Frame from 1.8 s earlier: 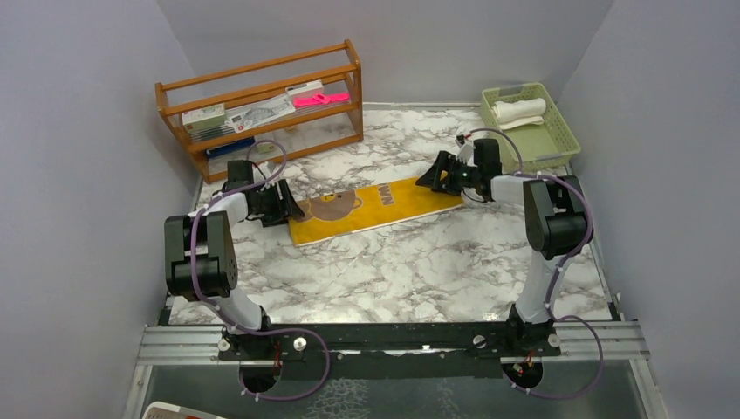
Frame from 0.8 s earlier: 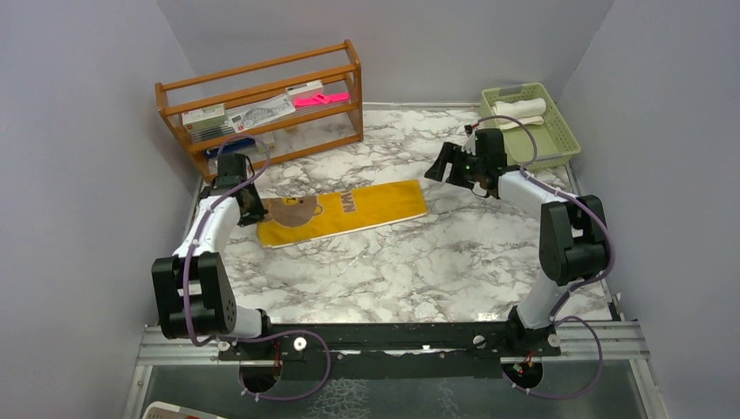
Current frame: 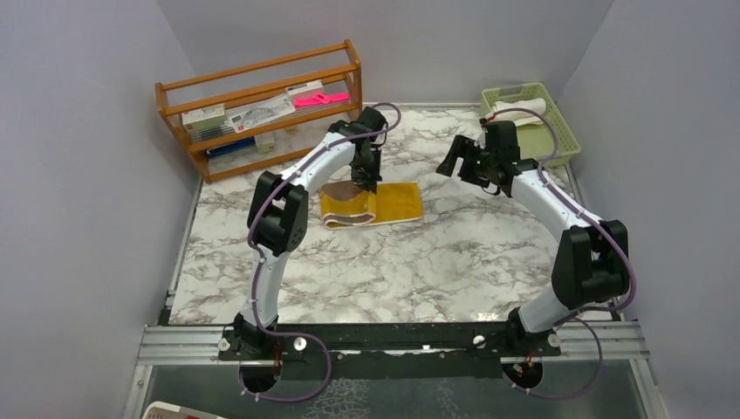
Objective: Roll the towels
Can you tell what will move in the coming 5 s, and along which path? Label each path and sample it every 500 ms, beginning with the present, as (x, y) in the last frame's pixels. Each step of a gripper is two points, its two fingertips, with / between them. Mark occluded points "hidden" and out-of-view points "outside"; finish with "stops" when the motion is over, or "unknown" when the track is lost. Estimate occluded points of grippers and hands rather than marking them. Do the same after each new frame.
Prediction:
robot's left gripper: (373, 192)/(373, 192) (383, 194)/(384, 194) (387, 191)/(388, 191) (392, 191)/(392, 190) (389, 187)/(407, 183) (353, 169)/(358, 167) (347, 205)/(347, 205) (379, 227)/(379, 227) (372, 184)/(372, 183) (371, 222)/(371, 222) (368, 222)/(368, 222)
robot's right gripper: (439, 170)/(462, 178) (439, 177)/(462, 185) (438, 179)/(462, 187) (438, 184)/(462, 192) (438, 187)/(463, 195) (400, 183)/(418, 182) (397, 198)/(400, 198) (377, 164)/(381, 164) (389, 163)/(390, 162) (382, 233)/(383, 233) (392, 234)/(392, 235)

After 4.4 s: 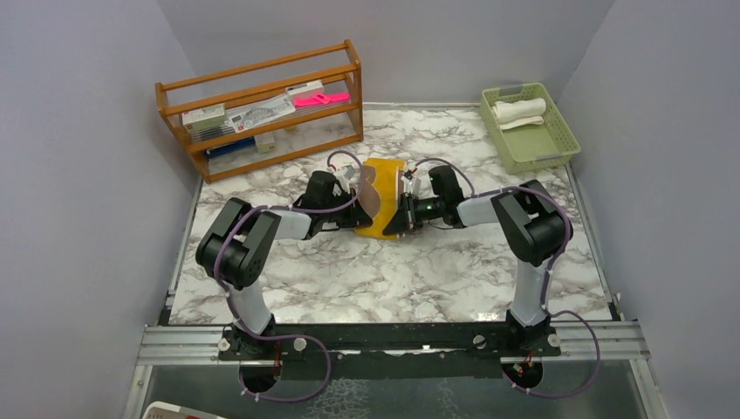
yellow bear towel: (379, 199) (377, 200) (375, 200) (375, 200) (374, 200) (372, 201) (364, 208) (369, 208) (371, 206) stops
robot's left gripper: (371, 220)/(371, 220) (368, 221)/(369, 221) (355, 202)/(365, 202) (312, 201)/(322, 198) (310, 209)/(320, 205) (312, 210)/(320, 206) (315, 209)/(322, 205) (326, 215)/(330, 213) (360, 221)/(360, 221) stops
robot's right gripper: (384, 231)/(384, 231) (388, 236)/(389, 236) (377, 199)/(386, 183) (381, 257)/(378, 231) (366, 239)/(367, 221) (365, 236)/(365, 234) (353, 229)/(354, 228) (356, 233)/(357, 234) (359, 226)/(360, 226) (358, 223)/(362, 227) (371, 236)/(380, 210)

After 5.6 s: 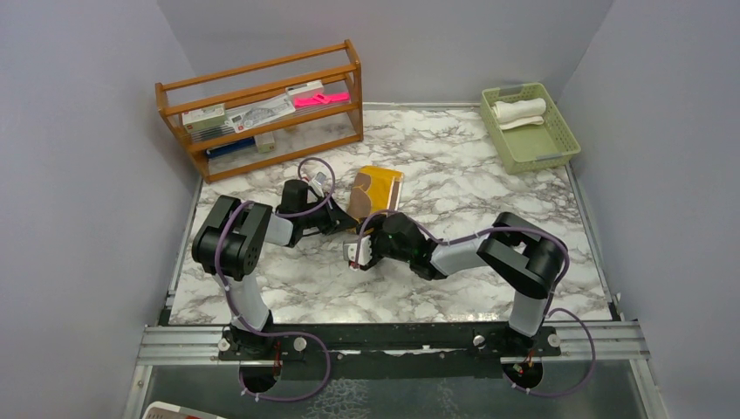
yellow bear towel: (373, 203) (373, 203) (373, 203) (368, 210) (361, 221) (360, 225) (362, 226) (362, 226) (363, 224) (370, 216) (366, 227)
robot's left gripper: (356, 222)/(356, 222) (356, 222)/(357, 222) (357, 222)/(358, 222) (357, 222)/(357, 222) (329, 191)/(330, 191) (325, 197)/(326, 196) (330, 202)/(331, 202) (347, 226)/(348, 225) (350, 231)/(351, 231) (326, 201)/(326, 201) (320, 205)/(321, 205)
robot's right gripper: (361, 241)/(359, 219) (367, 238)/(364, 220) (360, 242)/(357, 226) (357, 231)/(357, 230) (350, 238)/(351, 236) (349, 223)/(349, 223) (350, 235)/(351, 236) (353, 236)/(353, 237) (354, 234)/(354, 234) (359, 219)/(359, 219) (356, 246)/(361, 234)

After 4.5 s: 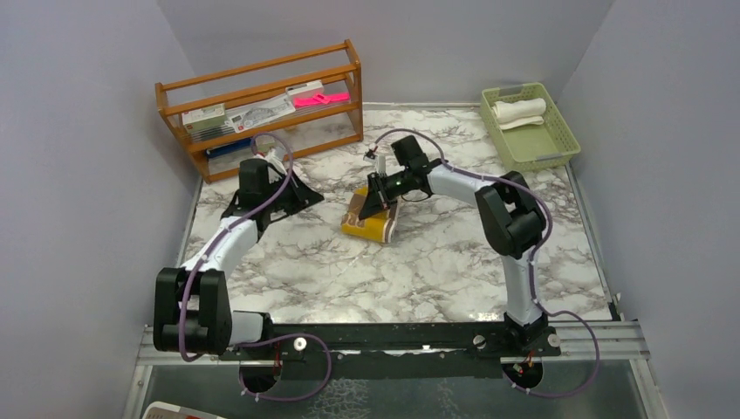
yellow bear towel: (371, 215) (366, 228) (365, 233) (365, 233) (370, 219) (375, 203) stops
robot's left gripper: (323, 198)/(324, 198) (321, 206)/(321, 205) (336, 218)/(337, 218) (359, 198)/(359, 198) (361, 216)/(362, 216) (364, 235)/(365, 235) (371, 199)/(372, 199) (366, 227)/(367, 227) (366, 231)/(366, 231) (369, 224)/(372, 223) (305, 185)/(312, 180)
robot's right gripper: (359, 218)/(359, 218) (356, 246)/(362, 233) (368, 248)/(373, 241) (368, 201)/(372, 199) (381, 193)/(382, 192) (382, 185)/(383, 185) (382, 185)/(383, 184) (374, 188)/(374, 188) (378, 172)/(379, 172) (374, 161)/(389, 155) (359, 223)/(380, 191)

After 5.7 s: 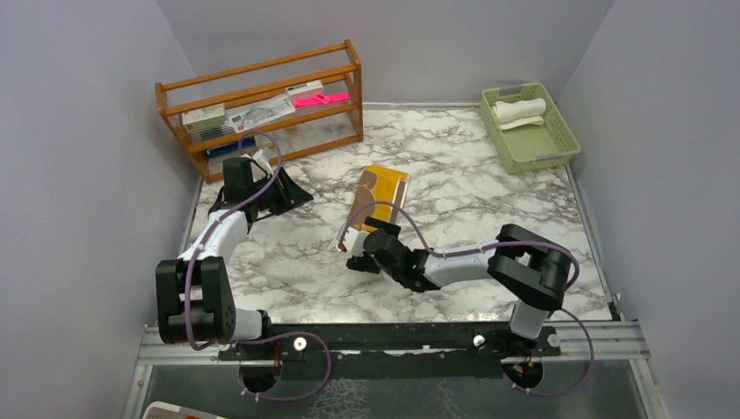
robot's left gripper: (304, 201)/(312, 196) (304, 202)/(312, 198) (314, 217)/(322, 213) (350, 220)/(355, 218) (360, 223)/(360, 223) (358, 236)/(358, 236) (360, 234)/(360, 234) (360, 234)/(360, 234) (359, 234)/(359, 234) (358, 234)/(358, 234) (353, 233)/(353, 233)
robot's right gripper: (366, 250)/(379, 223) (369, 239)/(369, 238) (373, 242)/(373, 241) (365, 239)/(366, 239) (367, 243)/(368, 243) (363, 237)/(370, 241) (367, 245)/(379, 223) (359, 265)/(359, 241) (366, 249)/(366, 236) (365, 247)/(365, 237) (362, 245)/(362, 243)

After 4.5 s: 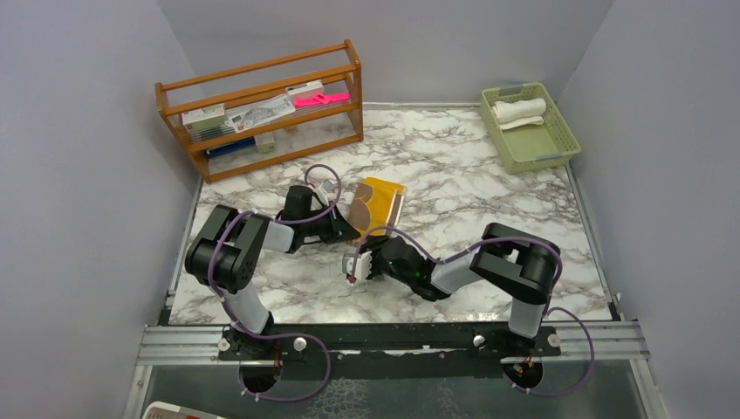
yellow bear towel: (376, 214) (371, 215) (368, 225) (368, 232) (368, 236) (369, 232) (372, 228) stops
robot's left gripper: (358, 234)/(358, 234) (353, 233)/(353, 233) (324, 201)/(327, 200) (332, 216)/(335, 215) (352, 227)/(354, 226) (357, 246)/(358, 245) (361, 239)/(362, 238) (361, 239)/(361, 239) (361, 239)/(361, 239) (361, 239)/(362, 238) (354, 232)/(356, 230)
robot's right gripper: (365, 247)/(365, 237) (362, 245)/(362, 243) (362, 249)/(362, 247) (363, 251)/(364, 251) (369, 252)/(369, 253) (369, 247)/(370, 248) (371, 232)/(380, 234) (360, 266)/(365, 244) (369, 253)/(370, 234) (370, 252)/(370, 242) (370, 244)/(370, 241)

